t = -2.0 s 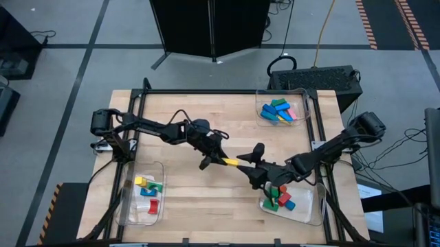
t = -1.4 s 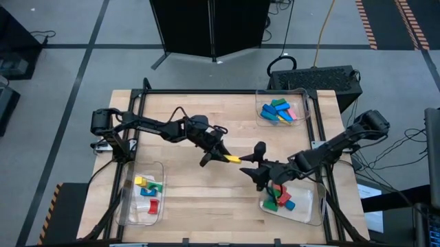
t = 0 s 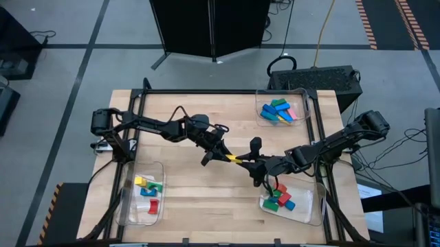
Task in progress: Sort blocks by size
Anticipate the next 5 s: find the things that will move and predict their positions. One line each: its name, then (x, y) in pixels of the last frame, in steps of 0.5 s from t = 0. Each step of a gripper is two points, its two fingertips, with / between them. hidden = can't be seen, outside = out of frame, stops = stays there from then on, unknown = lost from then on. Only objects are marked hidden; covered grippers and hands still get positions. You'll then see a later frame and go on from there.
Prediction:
long yellow block: (234, 158) (235, 156) (235, 152) (247, 139) (258, 126) (274, 108) (271, 102) (270, 102) (266, 103) stops
robot's left gripper: (232, 157)/(230, 160) (232, 156)/(231, 159) (232, 153)/(230, 159) (232, 148)/(230, 153) (232, 148)/(230, 154) (229, 152)/(228, 159) (228, 152)/(227, 159) (226, 147)/(226, 154) (223, 140)/(224, 148) stops
robot's right gripper: (236, 161)/(236, 158) (237, 159)/(237, 155) (239, 153)/(239, 150) (246, 148)/(246, 145) (259, 129)/(260, 127) (277, 112)/(278, 110) (276, 104)/(277, 103) (272, 103)/(274, 101) (269, 103)/(274, 99) (263, 117)/(266, 113) (254, 148)/(255, 144)

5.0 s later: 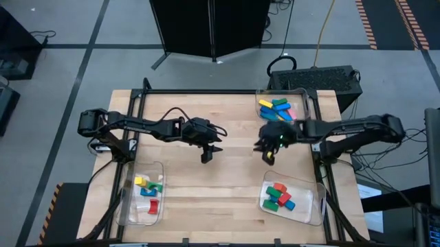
clear bin of short rectangular blocks: (292, 198) (294, 200) (296, 202) (298, 204) (299, 208) stops
robot's left gripper: (222, 141)/(222, 149) (215, 143)/(216, 151) (207, 140)/(209, 148) (189, 134)/(192, 142) (178, 133)/(181, 142) (169, 147)/(172, 155) (163, 158)/(166, 165) (173, 147)/(176, 155) (170, 136)/(172, 142) (166, 132)/(166, 132) (171, 140)/(171, 140)
robot's right gripper: (254, 148)/(255, 144) (247, 169)/(247, 168) (254, 184)/(254, 184) (260, 198)/(260, 198) (267, 217)/(267, 217) (263, 215)/(263, 215) (262, 213)/(262, 213) (257, 190)/(257, 190) (267, 163)/(267, 163) (277, 136)/(277, 136) (283, 134)/(283, 134)

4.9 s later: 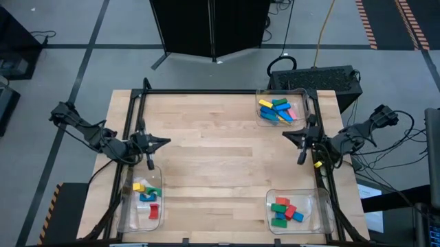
robot's left gripper: (171, 139)/(171, 139) (173, 143)/(173, 143) (178, 138)/(178, 138) (179, 134)/(179, 134) (172, 132)/(172, 132) (167, 135)/(167, 135) (167, 137)/(167, 137) (169, 137)/(169, 137) (172, 142)/(172, 142) stops
robot's right gripper: (283, 133)/(283, 133) (281, 136)/(281, 136) (277, 134)/(277, 134) (274, 133)/(274, 133) (274, 130)/(274, 130) (276, 134)/(276, 134) (278, 136)/(278, 136) (276, 137)/(276, 137) (275, 143)/(275, 143) stops

